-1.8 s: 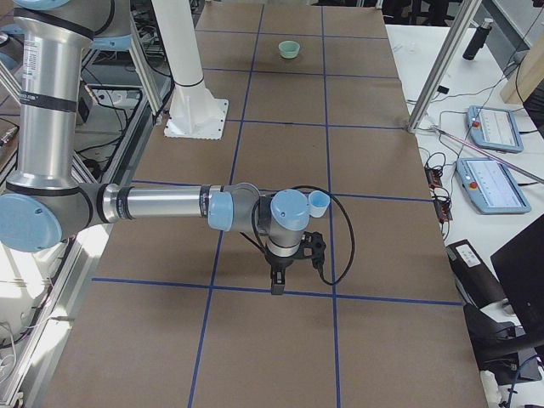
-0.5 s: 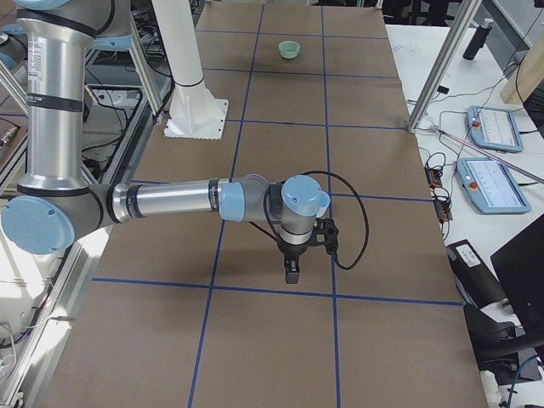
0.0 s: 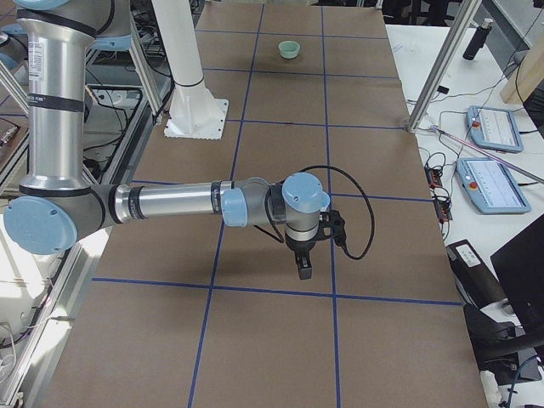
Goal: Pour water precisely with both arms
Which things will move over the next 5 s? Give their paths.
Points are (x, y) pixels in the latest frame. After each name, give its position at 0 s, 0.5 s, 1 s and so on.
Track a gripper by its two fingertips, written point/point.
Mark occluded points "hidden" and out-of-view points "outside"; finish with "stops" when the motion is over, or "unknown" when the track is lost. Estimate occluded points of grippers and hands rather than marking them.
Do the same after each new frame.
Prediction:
light green bowl: (289, 49) (289, 49) (289, 49) (289, 49) (289, 49) (289, 49) (293, 54) (302, 62) (311, 71) (312, 84) (306, 103)
robot's left gripper: outside outside/(309, 3) (303, 19)/(300, 25) (294, 32)/(291, 39) (291, 39)/(289, 44) (289, 43)/(288, 46) (289, 45)/(289, 45) (300, 50)/(300, 51) (315, 56)/(315, 57) (311, 85)/(311, 85) (303, 107)/(303, 107)
robot's right gripper: (297, 245)/(302, 274) (300, 233)/(303, 261) (299, 228)/(301, 254) (299, 227)/(301, 254) (299, 227)/(301, 253) stops

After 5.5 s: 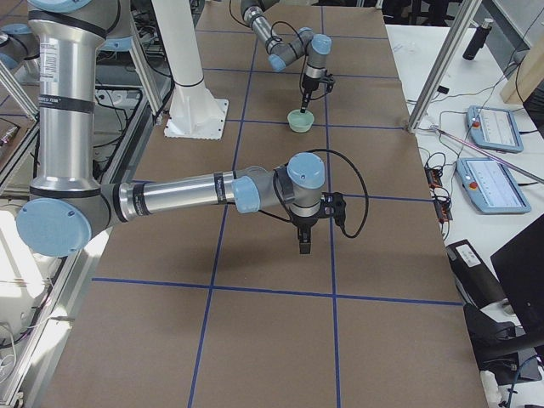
robot's left gripper: (301, 112)/(301, 113) (307, 103)/(305, 110) (323, 61)/(322, 69) (330, 12)/(326, 20) outside outside stops
robot's right gripper: (302, 223)/(304, 250) (302, 222)/(304, 249) (301, 213)/(304, 239) (298, 199)/(299, 224) (296, 195)/(295, 217) (301, 196)/(301, 217) (307, 186)/(307, 206) (302, 176)/(297, 194) (302, 182)/(293, 196) (307, 185)/(295, 198) (310, 187)/(298, 201)

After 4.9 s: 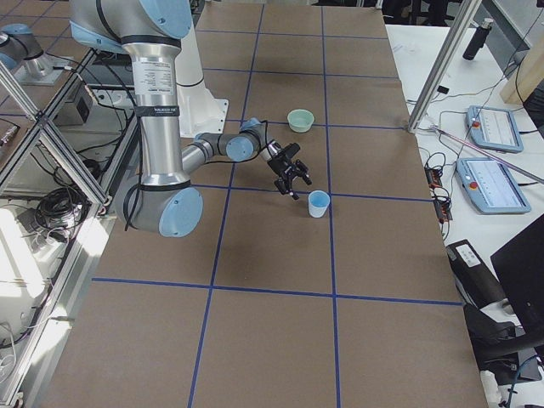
light blue cup: (319, 204) (319, 204) (319, 204) (319, 204) (319, 204) (319, 205) (321, 206) (327, 201) (328, 190) (329, 178) (322, 162)
robot's right gripper: (310, 186)/(298, 200) (311, 194)/(299, 207) (315, 196)/(303, 209) (320, 196)/(307, 209) (325, 198)/(312, 210) (327, 203)/(313, 215) (328, 208)/(318, 217) (335, 203)/(326, 213) (336, 191)/(327, 201) (336, 177)/(331, 190) (332, 166)/(329, 179)

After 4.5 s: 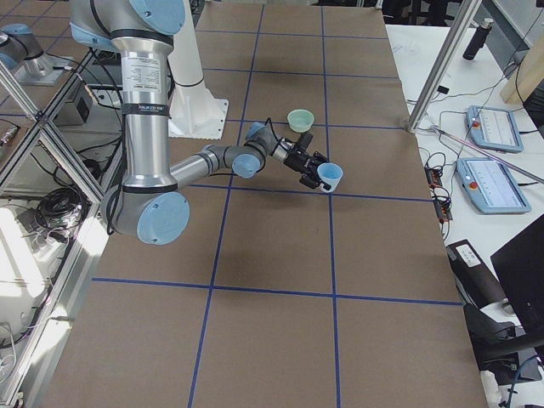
light blue cup: (329, 178) (322, 162) (315, 145) (307, 132) (298, 125) (288, 118) stops
robot's right gripper: (336, 177)/(331, 189) (331, 165)/(329, 178) (321, 143)/(324, 156) (305, 129)/(313, 140) (287, 122)/(299, 128) (280, 116)/(294, 122) (283, 111)/(296, 116) stops

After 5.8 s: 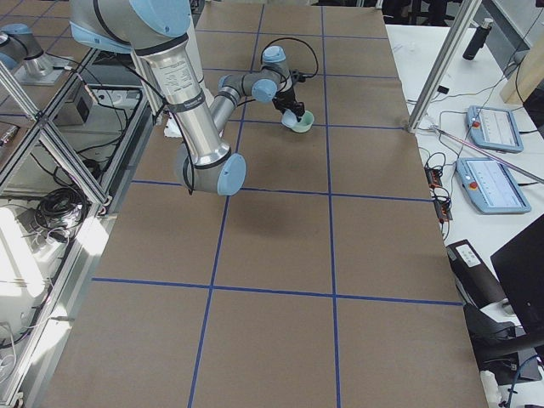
light blue cup: (291, 117) (291, 116) (291, 115) (292, 114) (292, 113) (297, 104) (302, 95) (311, 96) (320, 114) (329, 133) (326, 154)
robot's right gripper: (286, 117)/(298, 121) (288, 117)/(300, 120) (288, 116)/(300, 119) (287, 116)/(300, 119) (288, 115)/(301, 118) (291, 106)/(304, 109) (298, 94)/(309, 100) (308, 92)/(316, 102) (324, 104)/(327, 115) (332, 131)/(331, 143) (335, 150)/(331, 162)

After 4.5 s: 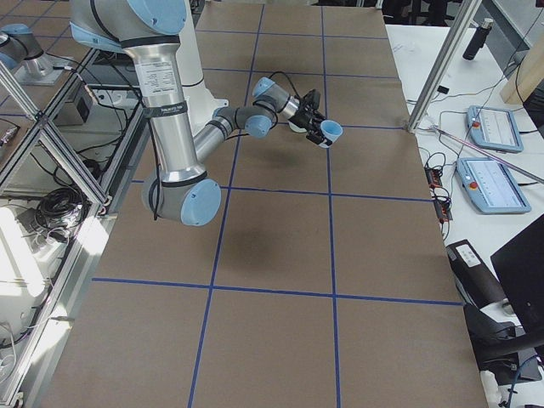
light blue cup: (329, 133) (326, 155) (323, 176) (319, 192) (315, 201) (313, 205) stops
robot's right gripper: (332, 132)/(331, 144) (335, 151)/(331, 162) (332, 175)/(325, 186) (326, 196)/(318, 206) (322, 202)/(314, 213) (321, 205)/(313, 215) (321, 202)/(310, 217) (322, 201)/(310, 216) (324, 198)/(312, 213) (328, 191)/(316, 206) (336, 181)/(326, 195)

